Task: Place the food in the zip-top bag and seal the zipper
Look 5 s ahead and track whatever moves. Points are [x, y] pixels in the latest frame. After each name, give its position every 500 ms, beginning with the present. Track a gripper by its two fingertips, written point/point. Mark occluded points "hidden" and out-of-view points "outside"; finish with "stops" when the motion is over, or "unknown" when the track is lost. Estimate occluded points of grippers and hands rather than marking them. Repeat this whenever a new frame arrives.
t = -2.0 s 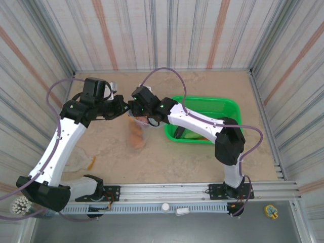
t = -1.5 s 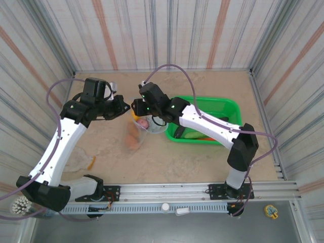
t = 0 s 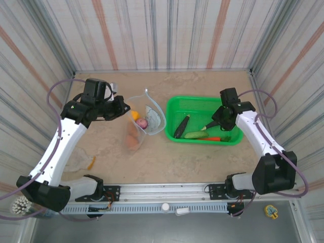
dark purple eggplant: [214, 124] [214, 123] [214, 123] [204, 119] [178, 110] [158, 108] [148, 117] [137, 126] [135, 128] stops
dark purple eggplant: [182, 127] [182, 127] [182, 127] [183, 127] [183, 127] [183, 127] [183, 127] [183, 127] [183, 127] [183, 127] [183, 120]
yellow-orange round fruit: [134, 115] [134, 115] [134, 115] [135, 116] [136, 117] [137, 118] [139, 118] stops
brown potato: [133, 131] [133, 131] [132, 131] [132, 131] [133, 132] [135, 133] [137, 133] stops
robot's right gripper: [216, 118]/[223, 125] [217, 117]/[224, 125] [216, 116]/[221, 122] [218, 113]/[221, 117] [190, 89]/[195, 91] [154, 106]/[158, 104] [143, 119]/[148, 116] [147, 111]/[155, 108] [177, 95]/[185, 97] [182, 118]/[191, 122] [179, 120]/[186, 123]

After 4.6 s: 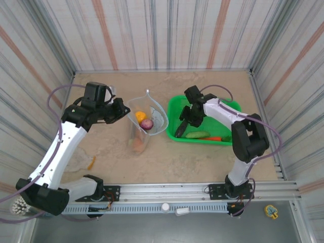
dark purple eggplant: [183, 127] [183, 118] [184, 110] [167, 96] [146, 110] [140, 124] [138, 131] [138, 133] stops
green cucumber: [197, 135] [197, 135] [197, 135] [197, 135] hidden hidden [197, 135] [197, 135] [197, 135] [197, 135] [196, 127]
robot's right gripper: [181, 120]/[190, 124] [180, 121]/[186, 124] [183, 110]/[187, 112] [164, 91]/[168, 91] [141, 107]/[145, 105] [137, 114]/[146, 110] [147, 104]/[153, 101] [200, 99]/[207, 102] [204, 120]/[211, 128] [197, 126]/[204, 135] [194, 128]/[199, 134]

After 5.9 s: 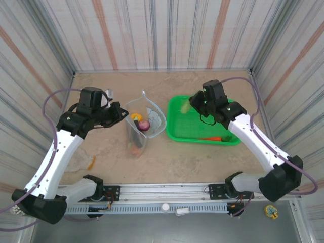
green cucumber: [190, 103] [174, 117] [158, 131] [142, 145] stops
orange carrot with leaves: [214, 139] hidden hidden hidden [214, 139] [214, 139] [214, 139] [213, 138] [206, 128] [195, 109] [171, 97]
robot's right gripper: [190, 99]/[193, 103] [148, 100]/[153, 98] [136, 118]/[143, 115] [137, 119]/[145, 116] [161, 99]/[167, 98] [213, 123]/[219, 130] [215, 131]/[220, 138] [214, 133]/[219, 140] [211, 132]/[214, 137] [206, 104]/[210, 108] [173, 88]/[178, 89]

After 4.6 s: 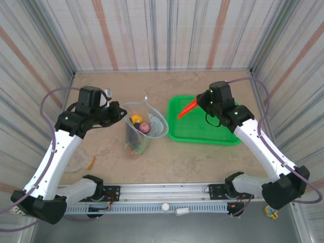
green plastic basket: [205, 120] [205, 120] [205, 120] [205, 120] [205, 120] [205, 120] [205, 120] [205, 111] [206, 96] [207, 83] [207, 83]
orange carrot with leaves: [193, 105] [166, 96] [144, 115] [139, 125] [138, 128] stops
robot's right gripper: [198, 96]/[202, 100] [165, 89]/[171, 89] [138, 113]/[143, 110] [134, 117]/[138, 115] [133, 119]/[143, 116] [138, 116]/[145, 114] [170, 98]/[175, 98] [203, 142]/[216, 144] [198, 130]/[211, 134] [188, 104]/[199, 103] [161, 93]/[169, 85]

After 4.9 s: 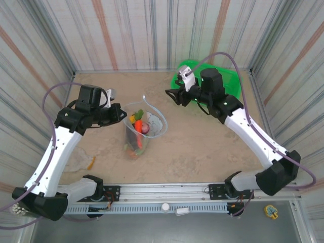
clear zip-top bag: [142, 126] [143, 127] [146, 122] [151, 110] [158, 113] [160, 120] stops
dark purple eggplant: [129, 134] [130, 134] [136, 133] [141, 119] [148, 128] [155, 137] stops
dark purple eggplant: [132, 136] [133, 136] [139, 135] [146, 120] [156, 127] [164, 133] stops
green cucumber: [142, 145] [143, 145] [149, 141] [156, 119] hidden hidden hidden hidden hidden hidden hidden
orange carrot with leaves: [138, 129] [139, 129] [142, 128] [151, 116] [158, 120] [163, 125] stops
yellow-orange round fruit: [134, 120] [135, 120] [140, 120] [135, 103] [136, 118] [140, 133] [141, 134] [141, 135] stops
red onion: [144, 128] [144, 129] [146, 124] [148, 107] [146, 113] [149, 123] [150, 123] [150, 124] stops
orange-red potato: [134, 151] [134, 151] [140, 149] hidden hidden [170, 136] stops
robot's left gripper: [126, 115]/[126, 115] [127, 115]/[127, 115] [130, 112]/[136, 109] [111, 95]/[123, 93] [128, 98]/[137, 103] [142, 103]/[144, 106] [146, 107]/[146, 107] [146, 106]/[146, 107] [145, 108]/[145, 108] stops
robot's right gripper: [166, 92]/[175, 83] [150, 109]/[156, 103] [148, 96]/[148, 96] [145, 85]/[145, 85] [150, 100]/[150, 99] [151, 103]/[151, 103] [153, 102]/[153, 102] [151, 104]/[151, 104] [154, 101]/[154, 96] [148, 108]/[147, 101] [144, 108]/[143, 102]

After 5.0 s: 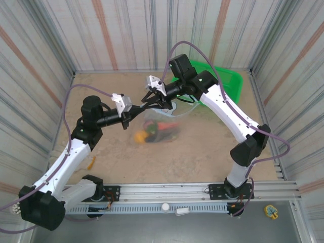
clear zip-top bag: [159, 121] [159, 121] [159, 121] [157, 121] [149, 118] [146, 119] [149, 126] [148, 131] [141, 114] [144, 113] [144, 113]
dark purple eggplant: [157, 138] [157, 138] [156, 138] [153, 136] [142, 133] [136, 133] [140, 140] [144, 147] [133, 111] stops
dark purple eggplant: [165, 133] [165, 133] [164, 133] [161, 132] [151, 131] [146, 132] [151, 137] [153, 142] [145, 106] [150, 103] [150, 103]
orange carrot with leaves: [164, 126] [164, 126] [163, 126] [159, 125] [151, 124] [147, 125] [151, 130] [153, 137] [146, 113] [149, 111] [149, 111]
yellow-orange round fruit: [141, 137] [141, 136] [140, 136] [136, 134] [126, 130] [121, 129] [124, 136] [128, 149] [124, 127] [125, 125] [125, 125]
red onion: [149, 126] [149, 126] [149, 126] [146, 124] [137, 120] [132, 121] [135, 128] [136, 140] [132, 119] [135, 117] [135, 117]
orange-red potato: [170, 137] [170, 137] [170, 137] [166, 136] hidden hidden hidden [160, 153] [154, 127] stops
robot's left gripper: [145, 109]/[145, 109] [145, 109]/[145, 109] [143, 108]/[143, 108] [138, 105]/[138, 105] [128, 100]/[128, 100] [123, 99]/[123, 99] [121, 112]/[122, 112] [121, 105]/[121, 105] [120, 98]/[120, 97] [118, 96]/[129, 88] [100, 93]/[119, 92]
robot's right gripper: [144, 108]/[143, 102] [143, 108]/[143, 105] [142, 106]/[142, 105] [146, 104]/[146, 103] [161, 105]/[161, 104] [179, 111]/[179, 110] [188, 118]/[189, 117] [181, 108]/[186, 104] [177, 93]/[184, 88] [180, 100]/[197, 91] [191, 115]/[208, 108]

